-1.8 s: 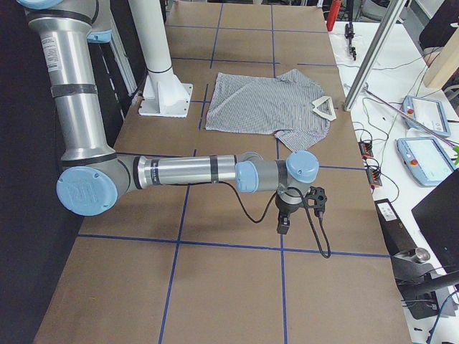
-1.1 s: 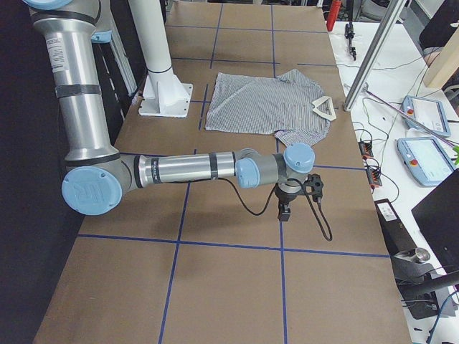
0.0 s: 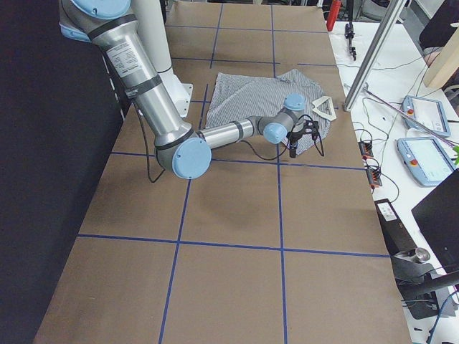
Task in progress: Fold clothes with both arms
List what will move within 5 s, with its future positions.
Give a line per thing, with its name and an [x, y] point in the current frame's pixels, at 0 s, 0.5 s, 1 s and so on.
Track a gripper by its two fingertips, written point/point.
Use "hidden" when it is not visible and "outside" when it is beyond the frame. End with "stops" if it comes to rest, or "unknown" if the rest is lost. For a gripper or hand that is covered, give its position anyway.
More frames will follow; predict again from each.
robot's left gripper: outside outside outside outside outside outside outside outside outside/[266, 1] [284, 23]/[283, 28] [293, 48]/[294, 54]
robot's right gripper: [294, 143]/[293, 157] [300, 148]/[298, 159] [298, 149]/[297, 159] [297, 151]/[297, 156] [298, 146]/[298, 146] [294, 117]/[294, 117] [292, 106]/[292, 106] [294, 98]/[291, 107] [293, 90]/[288, 105] [290, 98]/[284, 115] [283, 107]/[278, 125]

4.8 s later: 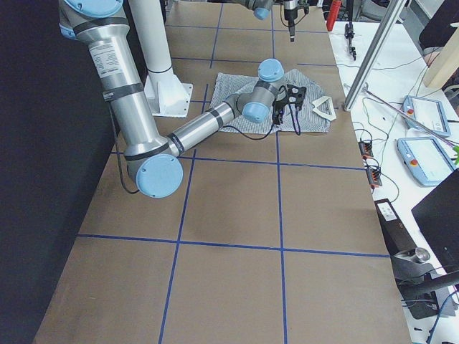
robot's left gripper: [291, 36]/[291, 42] [296, 58]/[297, 64] [298, 65]/[298, 70] [296, 67]/[296, 72] [295, 68]/[296, 72] [295, 69]/[295, 73] [294, 70]/[295, 73] [295, 72]/[295, 72] [296, 77]/[296, 77] [298, 84]/[298, 84] [298, 85]/[298, 85]

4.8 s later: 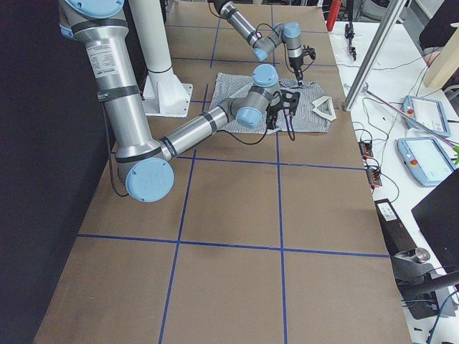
robot's left gripper: [300, 86]/[300, 86] [289, 81]/[291, 83] [269, 71]/[270, 73] [262, 66]/[262, 67] [263, 65]/[264, 66] [263, 65]/[263, 67] [263, 65]/[264, 67] [264, 65]/[265, 66] [258, 61]/[261, 62] [235, 66]/[238, 69] [224, 70]/[227, 75]
robot's right gripper: [280, 109]/[275, 127] [276, 105]/[270, 123] [246, 100]/[238, 115] [219, 106]/[211, 118] [211, 117]/[202, 127] [208, 121]/[200, 130] [209, 124]/[203, 131] [208, 127]/[206, 129] [207, 125]/[207, 125] stops

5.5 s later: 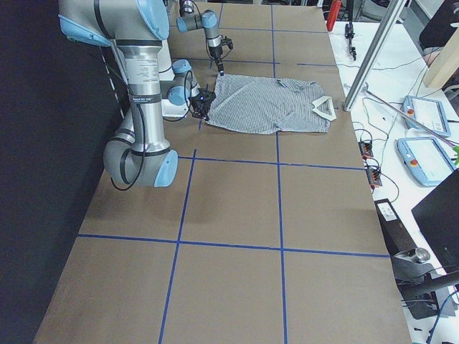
striped polo shirt: [267, 105] [263, 104] [259, 102] [257, 101] [259, 103] [262, 105] [272, 105] [277, 106] [281, 106] stops
robot's left gripper: [220, 72]/[222, 77] [220, 75]/[220, 76] [218, 72]/[218, 72] [204, 66]/[204, 66] [202, 64]/[202, 64] [233, 64]/[234, 64] [271, 65]/[271, 65] [287, 67]/[287, 67] [290, 73]/[291, 73] stops
robot's right gripper: [208, 121]/[208, 121] [208, 121]/[208, 121] [206, 117]/[205, 117] [192, 114]/[192, 114] [193, 111]/[193, 111] [232, 110]/[232, 110] [275, 122]/[275, 122] [298, 127]/[298, 127] [304, 129]/[304, 129] [305, 126]/[305, 128] [298, 115]/[294, 126]

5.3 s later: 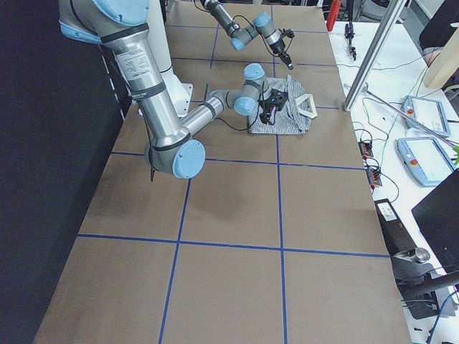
striped polo shirt: [281, 106] [281, 106] [279, 107] [270, 109] [262, 111] [252, 113] [238, 117] [224, 120] stops
robot's left gripper: [291, 69]/[292, 70] [291, 70]/[292, 70] [290, 70]/[292, 71] [290, 70]/[291, 71] [290, 71]/[291, 71] [290, 70]/[291, 71] [283, 68]/[284, 68] [265, 61]/[266, 61] [241, 67]/[246, 69] [230, 75]/[235, 80] [226, 80]/[230, 85]
robot's right gripper: [279, 110]/[271, 124] [260, 117]/[251, 130] [256, 126]/[248, 134] [254, 128]/[252, 130] [248, 122]/[247, 123] [206, 119]/[205, 119] [178, 118]/[175, 121] [200, 93]/[190, 103] [237, 83]/[227, 96] [255, 88]/[246, 101] [259, 92]/[251, 105]

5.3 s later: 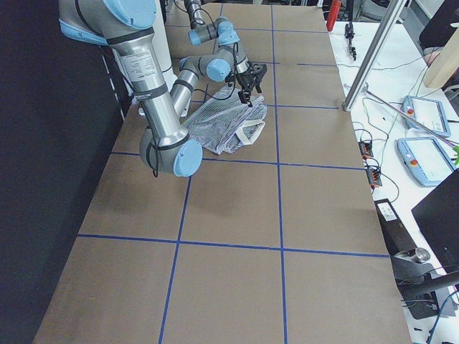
striped polo shirt: [224, 120] [224, 120] [224, 120] [232, 114] [244, 106] [255, 99] [261, 98] stops
robot's left gripper: [227, 83]/[230, 87] [225, 85]/[228, 89] [222, 87]/[224, 90] [228, 84]/[228, 84] [253, 73]/[253, 74] [290, 75]/[290, 75] [295, 71]/[297, 75] [288, 67]/[289, 70] stops
robot's right gripper: [260, 94]/[252, 107] [259, 96]/[251, 109] [260, 98]/[251, 111] [260, 100]/[252, 112] [261, 100]/[252, 113] [261, 101]/[253, 113] [261, 97]/[253, 110] [250, 90]/[242, 103] [238, 93]/[230, 104] [232, 101]/[225, 110] [229, 105]/[225, 110]

